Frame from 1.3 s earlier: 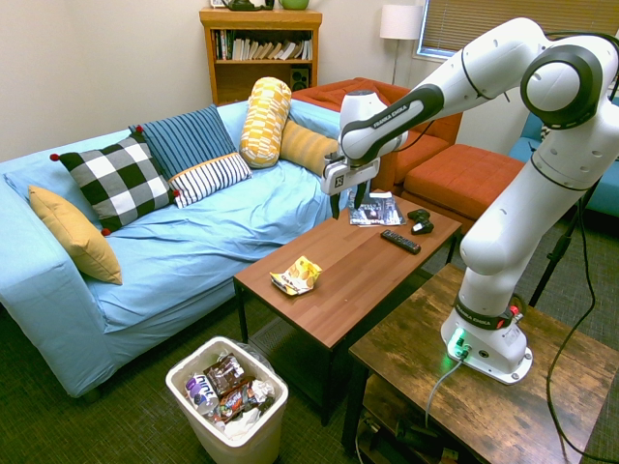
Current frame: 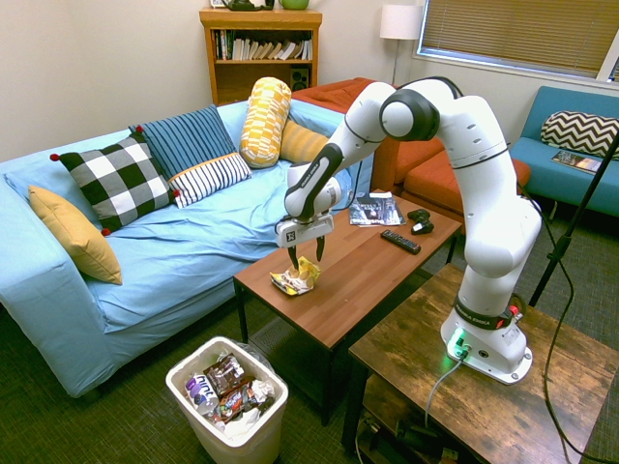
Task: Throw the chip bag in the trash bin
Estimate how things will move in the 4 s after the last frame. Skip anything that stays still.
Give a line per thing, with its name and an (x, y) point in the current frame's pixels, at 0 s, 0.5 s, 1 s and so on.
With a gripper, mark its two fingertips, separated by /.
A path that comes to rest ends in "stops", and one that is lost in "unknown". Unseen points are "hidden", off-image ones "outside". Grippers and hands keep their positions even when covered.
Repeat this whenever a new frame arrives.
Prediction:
yellow chip bag: (297, 276) (297, 276) (297, 276) (296, 277) (295, 276) (282, 266) (266, 274) (251, 314) (237, 355)
robot gripper: (297, 270)/(319, 261) (298, 277)/(320, 268) (300, 279)/(319, 271) (302, 279)/(316, 272) (305, 275)/(310, 273) (291, 262)/(295, 260) (274, 267)/(278, 265) (257, 305)/(260, 303) (240, 343)/(243, 341)

